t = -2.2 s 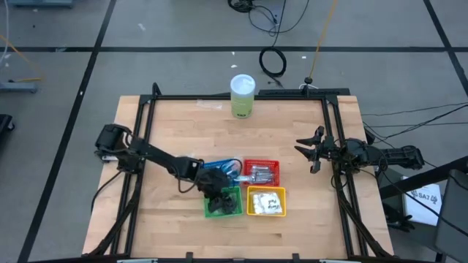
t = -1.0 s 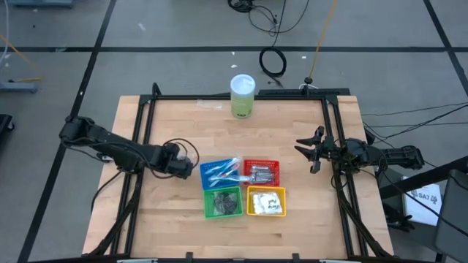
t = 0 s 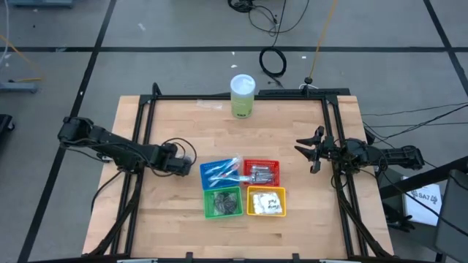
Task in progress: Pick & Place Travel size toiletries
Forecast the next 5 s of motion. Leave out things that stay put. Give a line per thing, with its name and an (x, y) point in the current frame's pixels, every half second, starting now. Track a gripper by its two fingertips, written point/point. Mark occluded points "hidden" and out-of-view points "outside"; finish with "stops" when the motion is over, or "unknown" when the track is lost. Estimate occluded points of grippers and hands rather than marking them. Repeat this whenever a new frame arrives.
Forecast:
clear bag of black items: (184, 162) (184, 162) (188, 156) (205, 174) (224, 193) (224, 200) stops
robot's left gripper: (170, 165)/(179, 167) (174, 163)/(174, 164) (180, 156)/(180, 156) (196, 146)/(196, 146) (222, 184)/(222, 184) (220, 196)/(220, 196) (221, 196)/(221, 197) (223, 196)/(223, 200) (220, 185)/(220, 189) (183, 160)/(181, 165) (172, 148)/(170, 153)

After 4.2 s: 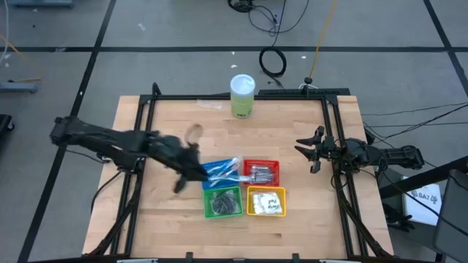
robot's left gripper: (210, 175)/(209, 180) (168, 152)/(166, 157) (179, 151)/(178, 156) (183, 145)/(183, 150) (177, 136)/(178, 140) (179, 142)/(178, 146) (177, 152)/(176, 156) (183, 150)/(182, 154) stops

